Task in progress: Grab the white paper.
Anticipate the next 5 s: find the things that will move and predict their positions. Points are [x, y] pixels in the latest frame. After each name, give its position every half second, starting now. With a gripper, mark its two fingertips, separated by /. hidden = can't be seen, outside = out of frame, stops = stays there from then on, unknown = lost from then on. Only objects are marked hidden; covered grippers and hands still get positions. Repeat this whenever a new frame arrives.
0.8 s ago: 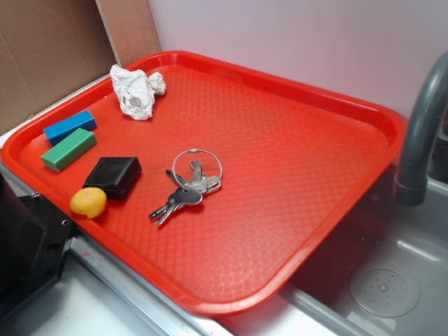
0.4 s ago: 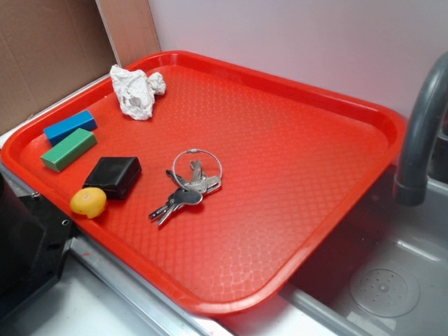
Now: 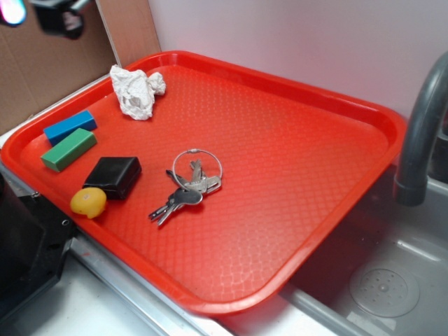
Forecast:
crumpled white paper: [136, 92] [136, 92] [135, 92] [135, 92] [136, 92] [136, 92] [138, 92] [143, 90] [141, 78] [135, 64] [130, 49]
black robot gripper: [10, 22]/[59, 33] [71, 44]/[127, 51] [82, 67]/[130, 75] [87, 76]/[131, 85] [98, 76]/[138, 81] [109, 80]/[147, 86] [119, 90]/[157, 98] [130, 93]/[165, 103] [121, 73]/[153, 83] [107, 48]/[135, 58] [94, 23]/[118, 34]

